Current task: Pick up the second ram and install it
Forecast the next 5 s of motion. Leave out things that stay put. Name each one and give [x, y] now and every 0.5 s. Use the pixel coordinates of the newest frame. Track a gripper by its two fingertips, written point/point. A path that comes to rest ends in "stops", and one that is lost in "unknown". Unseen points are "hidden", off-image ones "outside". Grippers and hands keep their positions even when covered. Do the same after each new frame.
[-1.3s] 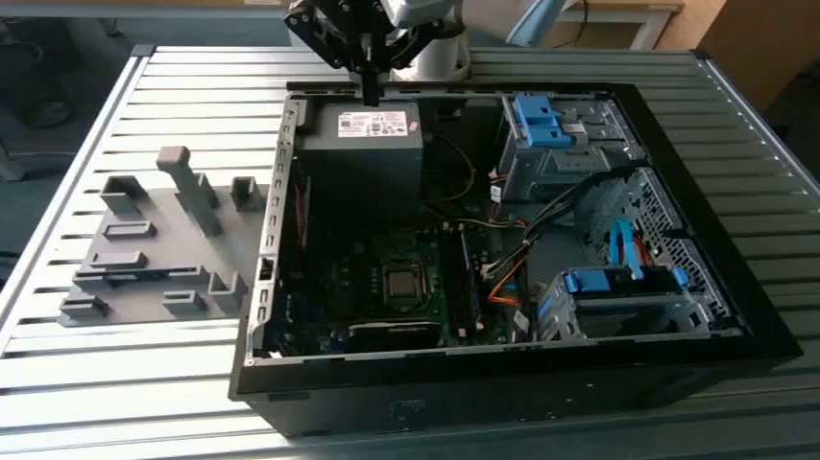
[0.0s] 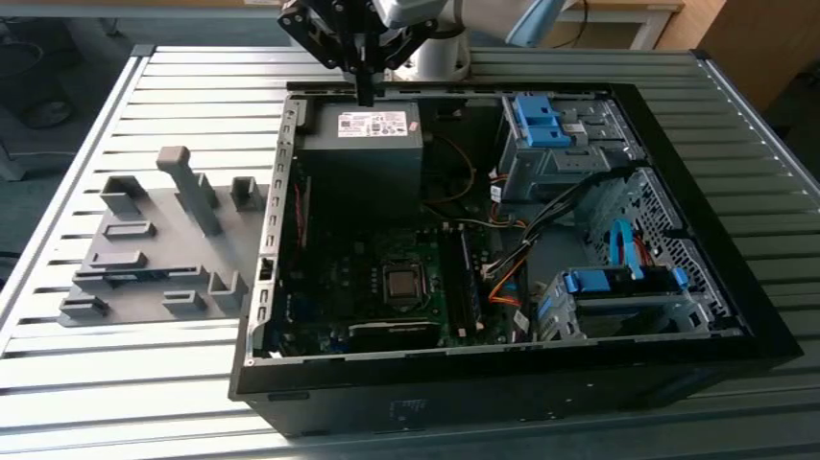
gripper: [367, 107]/[366, 107] [365, 107]/[365, 107] [363, 108]/[363, 108] [362, 108]/[361, 108] [361, 108]/[360, 108] [359, 108]/[359, 108] [357, 109]/[357, 109] [356, 109]/[355, 109] stops

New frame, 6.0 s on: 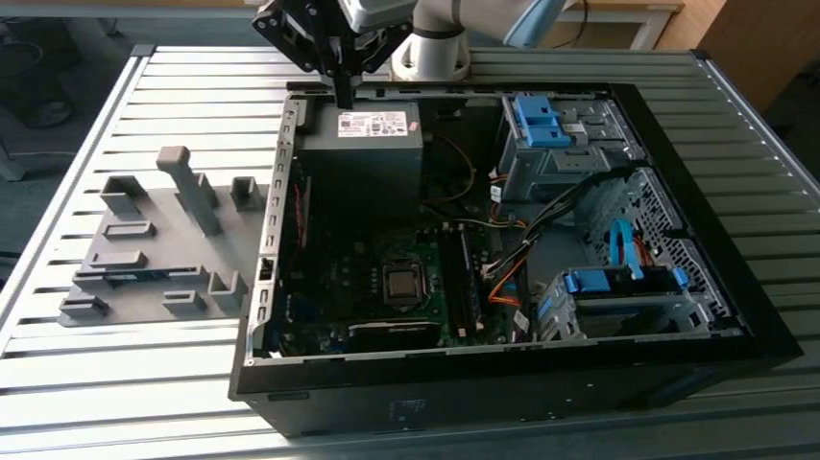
gripper: [347, 110]/[346, 110] [345, 111]/[345, 111] [343, 111]/[343, 111] [341, 111]/[341, 111] [339, 112]/[339, 111] [338, 112]/[337, 112] [336, 112]/[335, 112] [333, 112]/[332, 112] stops

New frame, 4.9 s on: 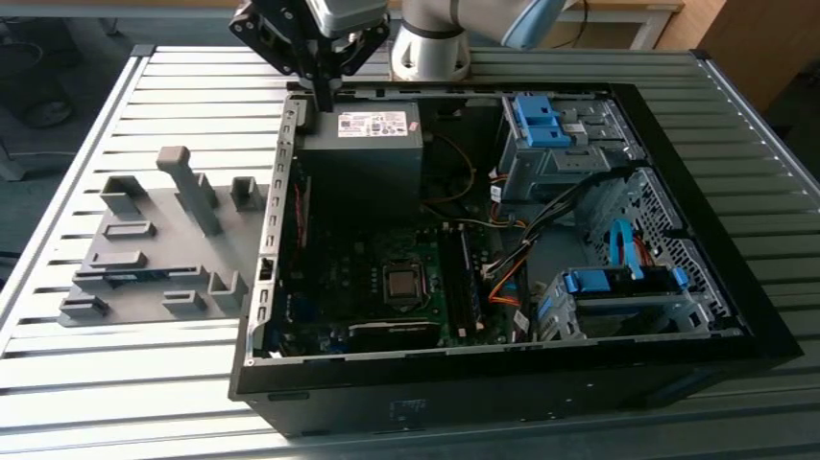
gripper: [328, 113]/[327, 113] [327, 113]/[326, 113] [325, 114]/[324, 114] [323, 114]/[323, 114] [321, 114]/[321, 114] [320, 115]/[319, 115] [318, 115]/[317, 115] [316, 116]/[316, 116] [315, 116]/[314, 116] [311, 116]/[311, 116] [308, 117]/[307, 117]

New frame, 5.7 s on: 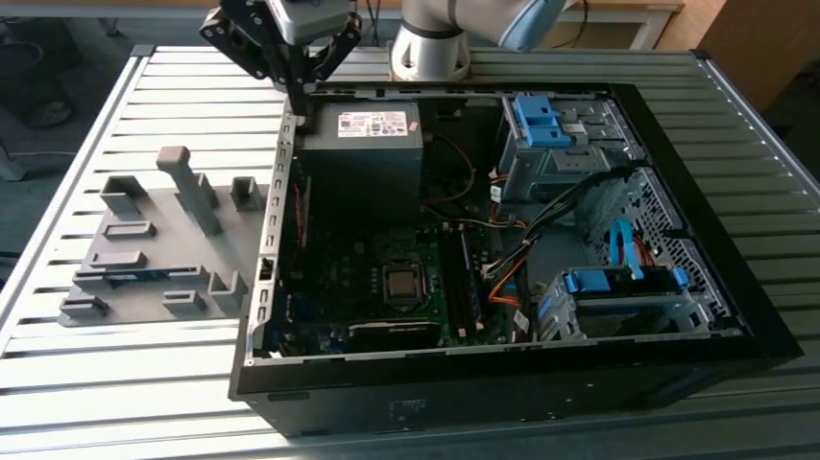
gripper: [304, 117]/[304, 117] [302, 118]/[301, 117] [299, 118]/[298, 118] [296, 118]/[295, 118] [293, 118]/[293, 118] [291, 119]/[290, 119] [289, 119]/[288, 119] [286, 119]/[286, 119] [284, 120]/[283, 120] stops

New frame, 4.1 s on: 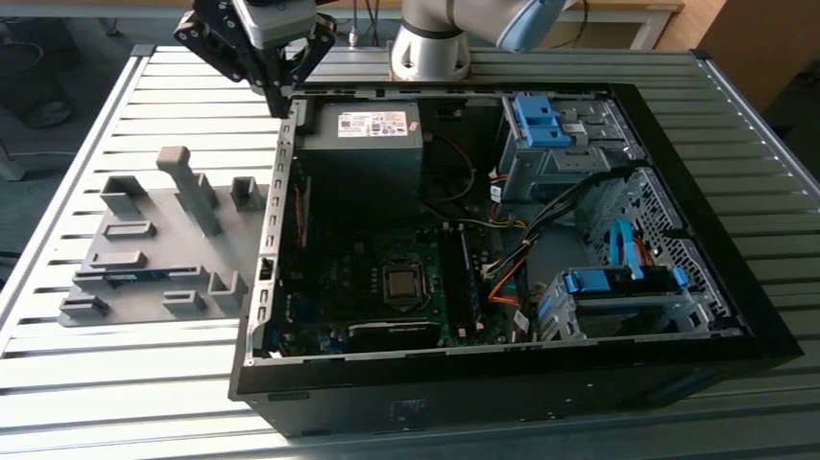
gripper: [284, 120]/[283, 120] [281, 120]/[281, 120] [278, 120]/[278, 120] [275, 121]/[274, 121] [272, 121]/[271, 121] [269, 121]/[268, 121] [266, 122]/[266, 122] [264, 122]/[263, 122] stops

